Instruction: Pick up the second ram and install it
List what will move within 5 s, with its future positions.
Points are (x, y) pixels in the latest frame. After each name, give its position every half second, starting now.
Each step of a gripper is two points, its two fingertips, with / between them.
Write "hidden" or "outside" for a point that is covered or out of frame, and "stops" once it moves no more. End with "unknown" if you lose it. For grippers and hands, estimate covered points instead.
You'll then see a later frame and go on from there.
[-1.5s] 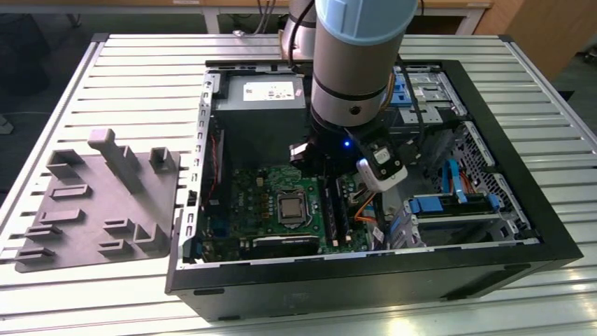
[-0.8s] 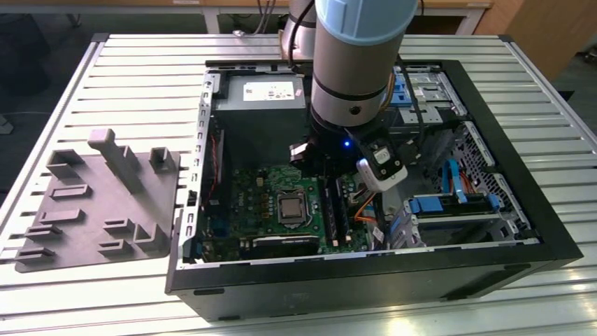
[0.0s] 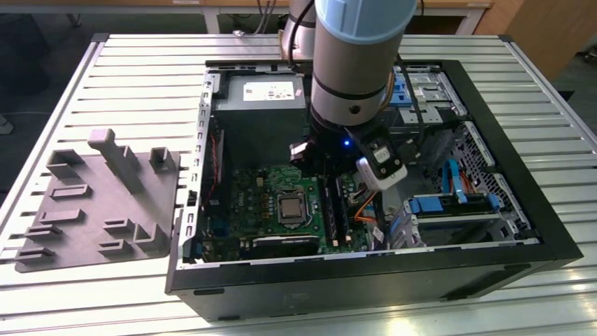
gripper: (331, 185)/(331, 185) (331, 184)/(330, 184) (331, 182)/(330, 182) (330, 181)/(330, 181) (330, 180)/(330, 180) (330, 180)/(330, 180) (330, 179)/(330, 179) (330, 178)/(329, 178) (329, 176)/(329, 176) stops

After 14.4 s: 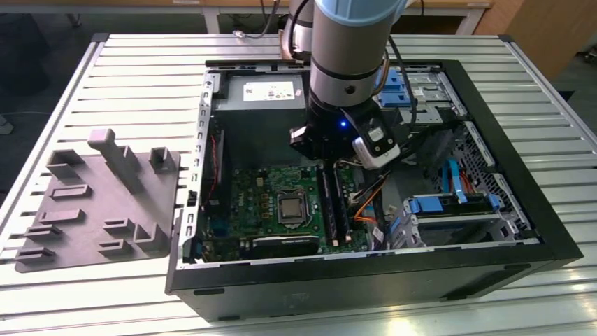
gripper: (329, 169)/(329, 169) (329, 170)/(329, 170) (330, 171)/(329, 171) (330, 171)/(329, 171) (330, 172)/(329, 172) (330, 173)/(330, 173) (330, 174)/(330, 174) (330, 175)/(330, 175) (331, 177)/(330, 177) stops

